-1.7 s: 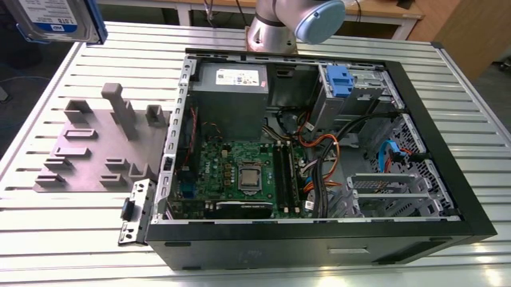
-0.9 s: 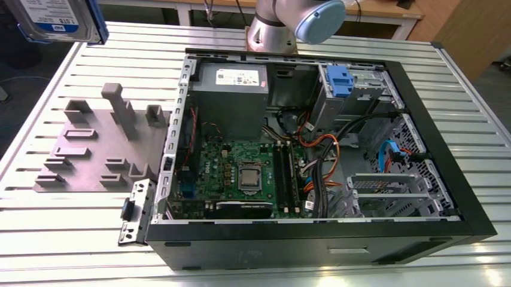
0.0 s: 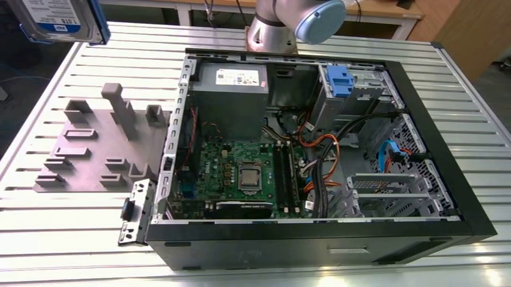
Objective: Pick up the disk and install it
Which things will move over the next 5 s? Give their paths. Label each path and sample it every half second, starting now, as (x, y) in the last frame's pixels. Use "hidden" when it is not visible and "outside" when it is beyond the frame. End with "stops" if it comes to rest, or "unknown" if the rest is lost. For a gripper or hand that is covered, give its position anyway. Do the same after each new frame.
hard drive in blue caddy: (61, 20) (62, 20) (64, 20) (66, 20) (68, 20) (70, 21) (72, 21) (73, 21) (75, 21) stops

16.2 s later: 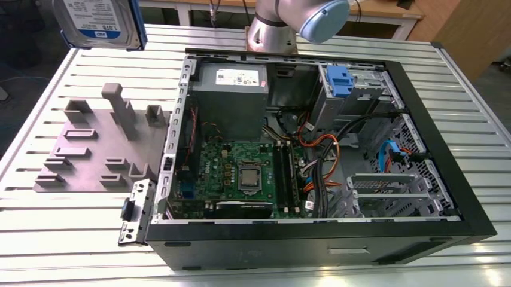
hard drive in blue caddy: (99, 24) (102, 24) (104, 24) (107, 24) (109, 24) (111, 24) (113, 24) (115, 24) (117, 24) stops

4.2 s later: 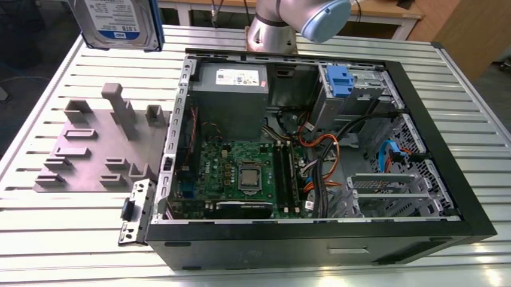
hard drive in blue caddy: (117, 24) (119, 24) (121, 25) (122, 25) (124, 25) (125, 25) (126, 25) (128, 25) (131, 25) (134, 25) (138, 25)

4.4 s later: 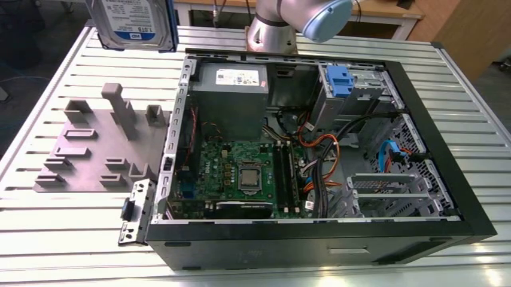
hard drive in blue caddy: (133, 25) (137, 25) (141, 25) (145, 25) (145, 27) (141, 30) (141, 30) (142, 30) (145, 31) (150, 32) (155, 34)

